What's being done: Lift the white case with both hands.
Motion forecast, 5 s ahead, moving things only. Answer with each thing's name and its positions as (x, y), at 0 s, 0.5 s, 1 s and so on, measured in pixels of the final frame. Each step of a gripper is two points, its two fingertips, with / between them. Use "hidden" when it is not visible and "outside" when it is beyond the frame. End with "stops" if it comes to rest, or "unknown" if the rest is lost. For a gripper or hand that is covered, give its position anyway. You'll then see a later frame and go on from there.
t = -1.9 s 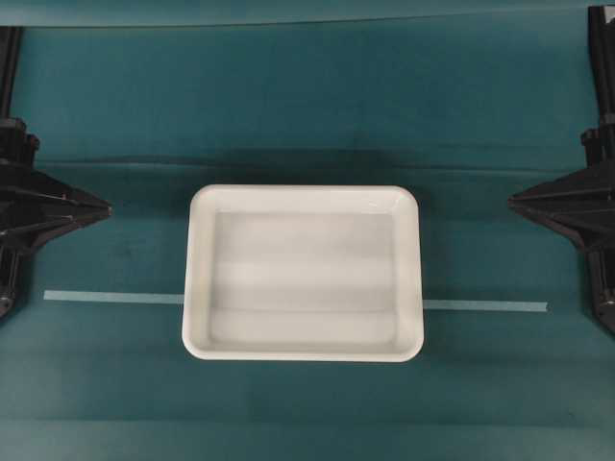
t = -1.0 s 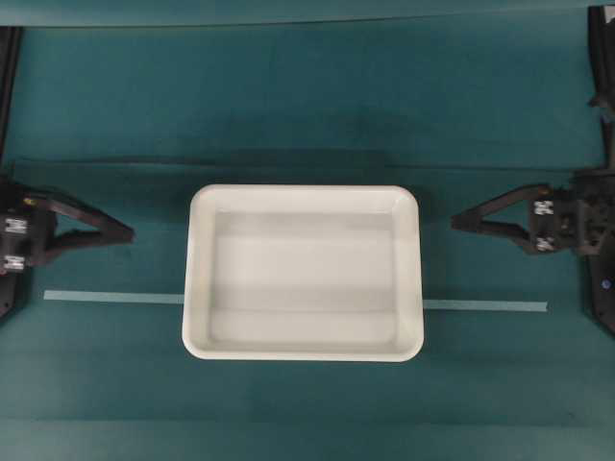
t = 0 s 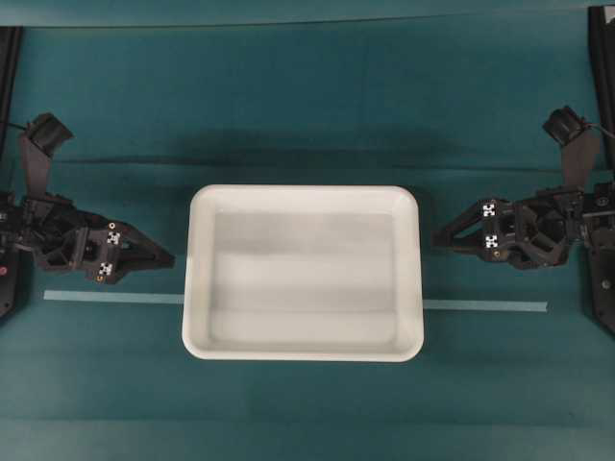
white rectangular case: (304, 273) (304, 273) (304, 273) (304, 273) (304, 273) (303, 274) (303, 276) (305, 271) (313, 264) (320, 257) (333, 237)
robot's left gripper: (163, 253)/(186, 266) (168, 251)/(190, 261) (183, 263)/(208, 274) (199, 266)/(226, 277) (206, 270)/(217, 274) (208, 272)/(213, 273) (207, 277)/(211, 277) (203, 265)/(206, 265) (195, 261)/(199, 259) (192, 245)/(196, 243) (176, 212)/(180, 209)
robot's right gripper: (424, 237)/(450, 243) (419, 245)/(449, 250) (403, 255)/(435, 261) (391, 255)/(424, 260) (403, 257)/(417, 260) (403, 260)/(409, 261) (402, 265)/(409, 266) (410, 255)/(417, 257) (435, 239)/(441, 244) (446, 239)/(453, 244) (474, 203)/(480, 209)

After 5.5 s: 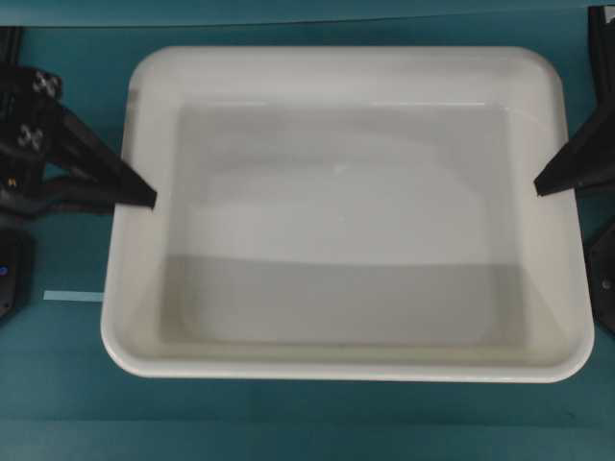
white rectangular case: (347, 215) (345, 217) (342, 221) (331, 255) (327, 264) (320, 268) (309, 269) (299, 269) stops
robot's left gripper: (175, 207)/(179, 204) (176, 210)/(179, 208) (178, 215)/(182, 213) (200, 249)/(203, 248) (208, 263)/(212, 262) (194, 272)/(199, 272) (185, 270)/(189, 270) (180, 266)/(184, 265) (186, 272)/(189, 271) (187, 271)/(191, 271) (168, 275)/(205, 270)
robot's right gripper: (513, 175)/(518, 181) (508, 177)/(514, 183) (498, 183)/(504, 189) (463, 236)/(469, 239) (451, 254)/(458, 256) (431, 261)/(438, 262) (420, 263)/(427, 263) (412, 260)/(419, 261) (408, 259)/(415, 259) (408, 258)/(414, 259) (400, 259)/(431, 260)

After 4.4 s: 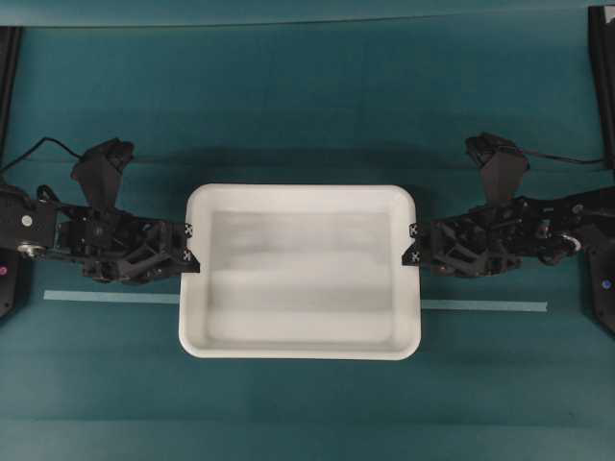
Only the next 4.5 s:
robot's left gripper: (186, 272)/(190, 271) (176, 274)/(202, 270) (168, 270)/(211, 269) (164, 248)/(197, 258) (136, 219)/(149, 249) (109, 205)/(99, 262) (90, 189)/(73, 256) (83, 185)/(64, 253) (78, 183)/(57, 255) (73, 179)/(52, 255)
robot's right gripper: (408, 258)/(414, 259) (403, 258)/(423, 260) (399, 258)/(441, 260) (402, 249)/(436, 241) (419, 251)/(435, 206) (446, 252)/(447, 183) (481, 248)/(477, 173) (492, 246)/(487, 169) (494, 245)/(488, 168) (513, 240)/(505, 160)

